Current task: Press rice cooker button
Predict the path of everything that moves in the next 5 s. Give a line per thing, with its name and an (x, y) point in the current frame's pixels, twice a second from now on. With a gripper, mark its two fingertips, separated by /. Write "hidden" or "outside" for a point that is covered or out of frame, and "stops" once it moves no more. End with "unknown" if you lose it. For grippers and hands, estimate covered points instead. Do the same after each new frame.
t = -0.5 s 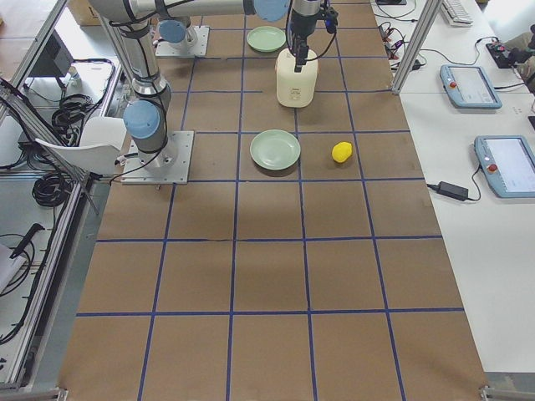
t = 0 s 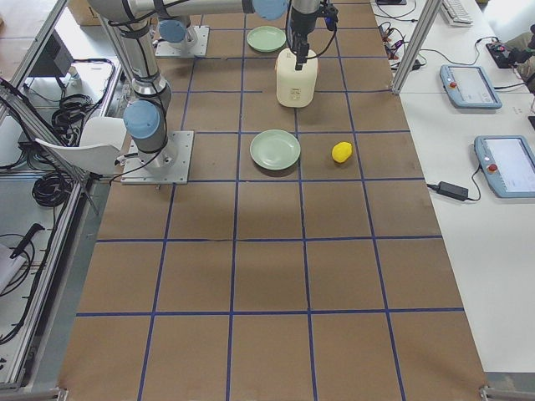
robot gripper: (298, 70)/(300, 70) (300, 65)/(302, 65) (301, 60)/(304, 60) (301, 62)/(303, 62) (299, 66)/(302, 66) (300, 67)/(302, 67) (300, 68)/(302, 68) (300, 68)/(303, 68) (301, 68)/(303, 68) (301, 68)/(303, 68) (315, 49)/(317, 49)

